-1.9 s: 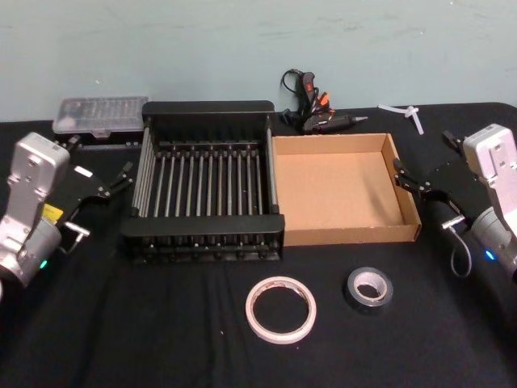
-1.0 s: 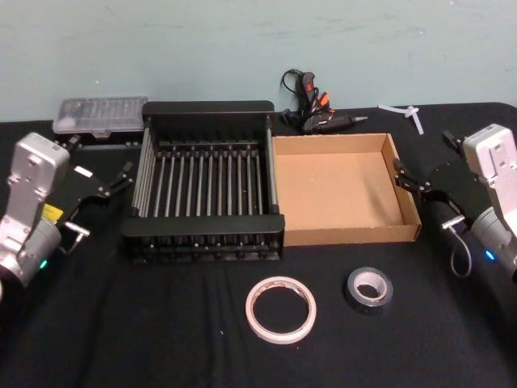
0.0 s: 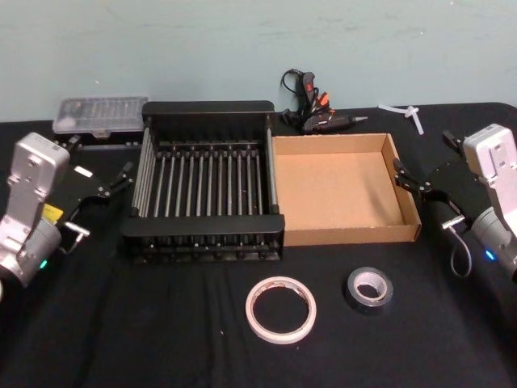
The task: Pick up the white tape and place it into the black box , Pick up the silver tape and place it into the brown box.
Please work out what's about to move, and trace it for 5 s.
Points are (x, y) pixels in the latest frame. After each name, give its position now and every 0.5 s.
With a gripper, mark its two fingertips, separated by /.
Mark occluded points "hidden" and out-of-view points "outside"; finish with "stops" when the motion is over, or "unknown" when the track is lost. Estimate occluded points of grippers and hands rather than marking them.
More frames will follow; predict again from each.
robot's right gripper: (397, 156)/(444, 132) (395, 156)/(441, 132) (390, 162)/(437, 141) (377, 197)/(422, 176) (373, 238)/(417, 216) (372, 261)/(414, 239) (369, 268)/(410, 246) (367, 275)/(408, 253) (366, 276)/(407, 254) (367, 275)/(405, 255) (376, 270)/(395, 260)

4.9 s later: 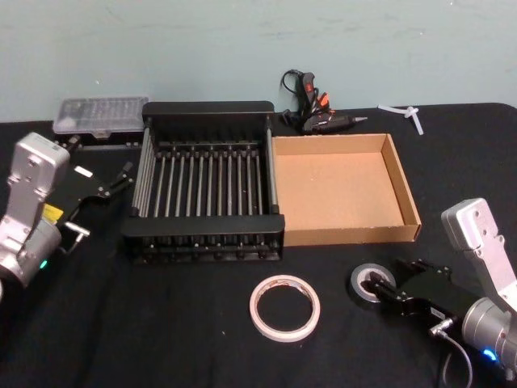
silver tape roll: (372, 286) (376, 286) (375, 274) (372, 255) (364, 213) (354, 173) (349, 157) (344, 163) (339, 170) (336, 177) (334, 183)
robot's right gripper: (374, 271)/(397, 258) (384, 268)/(391, 264) (383, 264)/(390, 260) (379, 236)/(386, 232) (371, 192)/(378, 188) (365, 150)/(372, 146) (356, 132)/(364, 128) (345, 144)/(352, 141) (343, 153)/(350, 150) (339, 153)/(353, 148) (329, 157)/(362, 144)

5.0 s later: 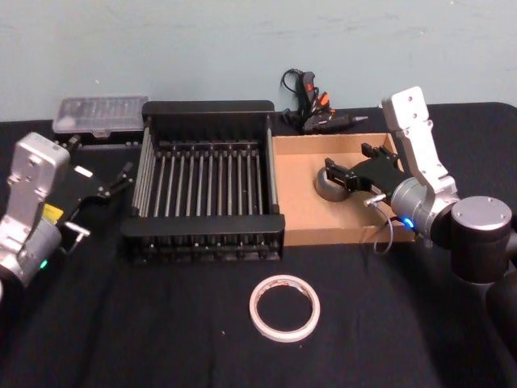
robot's right gripper: (329, 157)/(362, 144) (327, 156)/(367, 141) (332, 153)/(374, 137) (325, 203)/(365, 179) (313, 255)/(350, 226) (293, 286)/(328, 254) (284, 297)/(318, 264) (280, 297)/(314, 262) stops

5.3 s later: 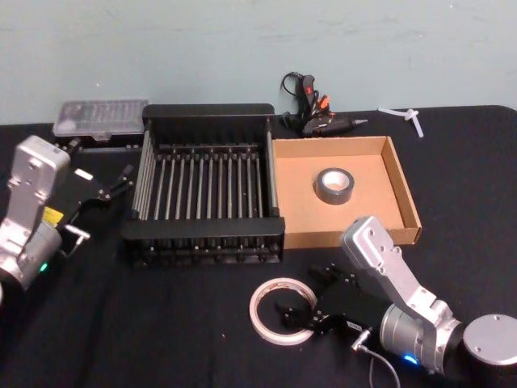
white tape roll: (284, 309) (284, 309) (284, 313) (281, 302) (278, 290) (274, 264) (265, 218) (245, 180) (228, 155) (222, 157) (224, 174)
robot's right gripper: (279, 296)/(311, 264) (286, 288)/(303, 271) (295, 282)/(299, 278) (295, 280)/(299, 276) (292, 266)/(296, 262) (287, 235)/(291, 230) (280, 181)/(284, 177) (259, 149)/(263, 145) (242, 119)/(247, 116) (236, 131)/(240, 128) (237, 134)/(241, 131)

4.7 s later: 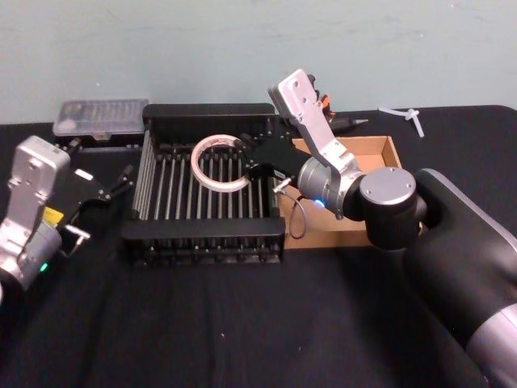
white tape roll: (222, 163) (225, 181) (227, 190) stops
robot's right gripper: (237, 135)/(241, 132) (234, 134)/(242, 129) (224, 140)/(248, 123) (219, 144)/(255, 118) (236, 115)/(275, 90) (302, 98)/(347, 76) (359, 135)/(404, 119) (363, 152)/(407, 138) stops

